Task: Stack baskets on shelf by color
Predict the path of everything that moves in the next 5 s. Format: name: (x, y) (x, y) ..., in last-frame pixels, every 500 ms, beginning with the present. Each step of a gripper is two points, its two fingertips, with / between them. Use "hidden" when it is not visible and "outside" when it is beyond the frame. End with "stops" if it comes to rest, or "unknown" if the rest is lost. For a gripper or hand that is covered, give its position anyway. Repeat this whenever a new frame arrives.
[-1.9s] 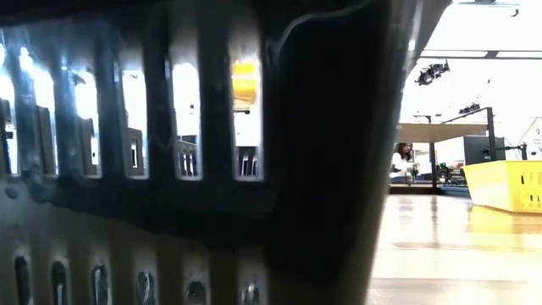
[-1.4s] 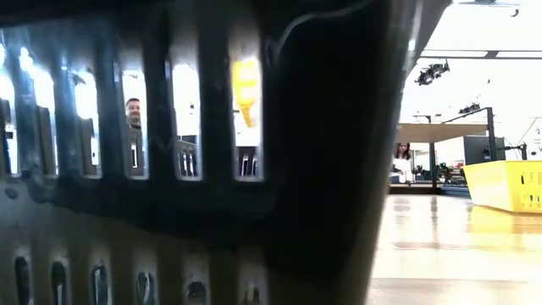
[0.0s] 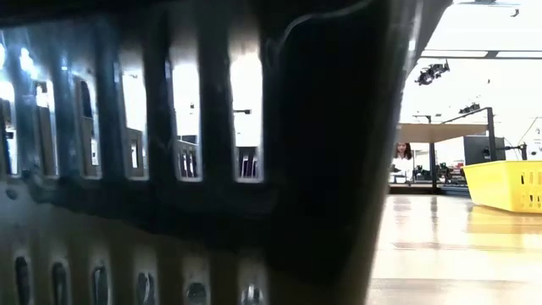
small yellow slotted basket: hidden hidden hidden (453, 53) (452, 67) (453, 57) (434, 45) (422, 28) (441, 58) (451, 90) (450, 103)
robot's left gripper: (222, 34)/(234, 21) (222, 37)/(235, 25) (223, 41)/(236, 29) (224, 42)/(237, 30) (224, 42)/(237, 30) (225, 45)/(237, 34) (225, 46)/(238, 35) (236, 38)/(247, 26) stops
robot's right gripper: outside outside (455, 10)/(455, 10) (474, 43)/(473, 42) (475, 64)/(475, 64) (472, 50)/(472, 50) (448, 42)/(448, 42) (434, 26)/(434, 26) (453, 51)/(453, 51) (464, 86)/(464, 86) (460, 98)/(460, 98)

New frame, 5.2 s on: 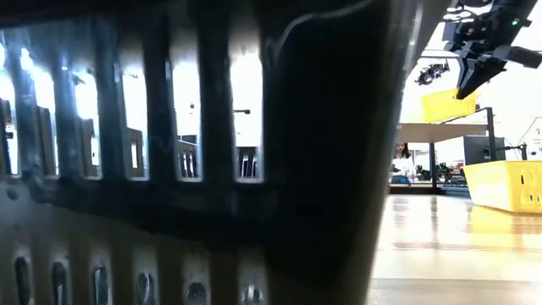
robot's left gripper: (236, 38)/(246, 27) (236, 38)/(247, 26) (237, 37)/(247, 26) (237, 37)/(247, 26) (237, 37)/(247, 26) (236, 38)/(245, 28) (232, 35)/(238, 22) (231, 32)/(234, 19) (217, 40)/(218, 28) stops
robot's right gripper: (458, 99)/(458, 99) (458, 106)/(456, 106) (462, 105)/(457, 103) (461, 96)/(458, 94) (465, 94)/(461, 92) (452, 41)/(451, 46) outside outside outside outside outside

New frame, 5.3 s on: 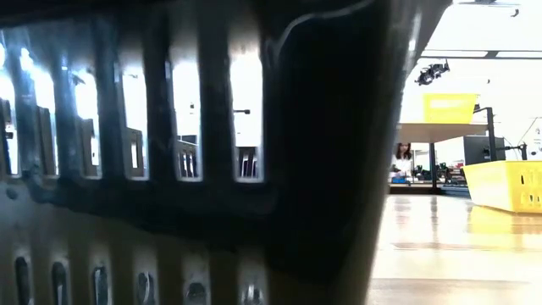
robot's left gripper: (214, 42)/(222, 26) (213, 42)/(223, 26) (213, 42)/(223, 26) (214, 42)/(222, 26) (215, 43)/(223, 28) (216, 47)/(225, 36) (214, 49)/(221, 39) (208, 61)/(215, 54) (207, 67)/(215, 61) (206, 71)/(215, 65) (206, 71)/(214, 66)
robot's right gripper: outside outside outside outside outside outside outside outside outside (391, 41)/(391, 41) (385, 58)/(385, 58)

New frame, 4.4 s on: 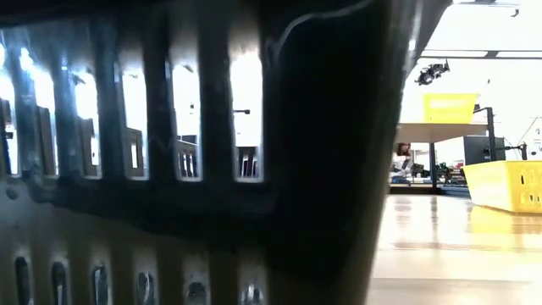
robot's left gripper: (206, 70)/(215, 65) (206, 71)/(214, 66) (206, 71)/(214, 66) (206, 71)/(214, 66) (206, 71)/(214, 66) (206, 71)/(214, 66) (205, 71)/(214, 65) (210, 62)/(216, 51) (226, 31)/(229, 13) (230, 24)/outside (240, 85)/(231, 64)
robot's right gripper: (389, 33)/(389, 33) (387, 58)/(387, 58) (385, 72)/(385, 72) (389, 74)/(389, 74) (392, 76)/(392, 76) (394, 75)/(391, 77) (398, 73)/(396, 75) (400, 57)/(400, 59) (376, 26)/(380, 33) outside/(384, 9) outside

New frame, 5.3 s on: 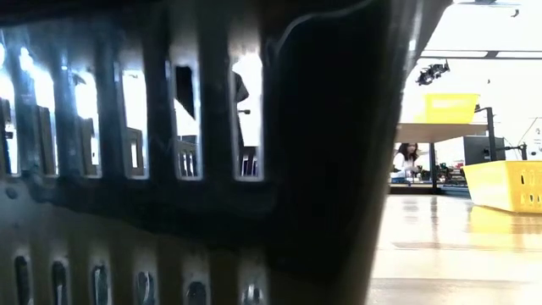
robot's left gripper: (244, 137)/(235, 128) (230, 163)/(226, 162) (236, 69)/(236, 69) outside (257, 13)/(257, 13) outside (287, 21)/(287, 21) (299, 57)/(299, 57) (300, 74)/(300, 74) stops
robot's right gripper: outside outside outside/(384, 1) outside/(373, 5) outside/(342, 0) (340, 8)/(348, 12) (357, 8)/(365, 11) (362, 15)/(370, 17) stops

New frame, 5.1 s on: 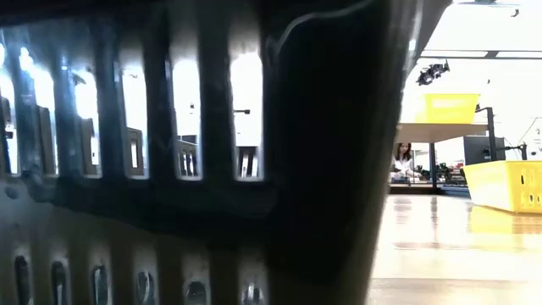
yellow slotted basket: (513, 186) (513, 186) (513, 186) (513, 186) (513, 186) (513, 186) (513, 186) (528, 175) hidden hidden hidden
robot's left gripper: (302, 70)/(303, 71) (297, 52)/(300, 51) (272, 27)/(272, 21) (246, 11)/(246, 2) (234, 8)/outside (232, 2)/outside (232, 4)/outside stops
robot's right gripper: (362, 15)/(369, 17) (365, 19)/(372, 23) (401, 21)/(408, 26) (425, 22)/(431, 28) (507, 72)/(509, 78) outside outside outside outside outside outside

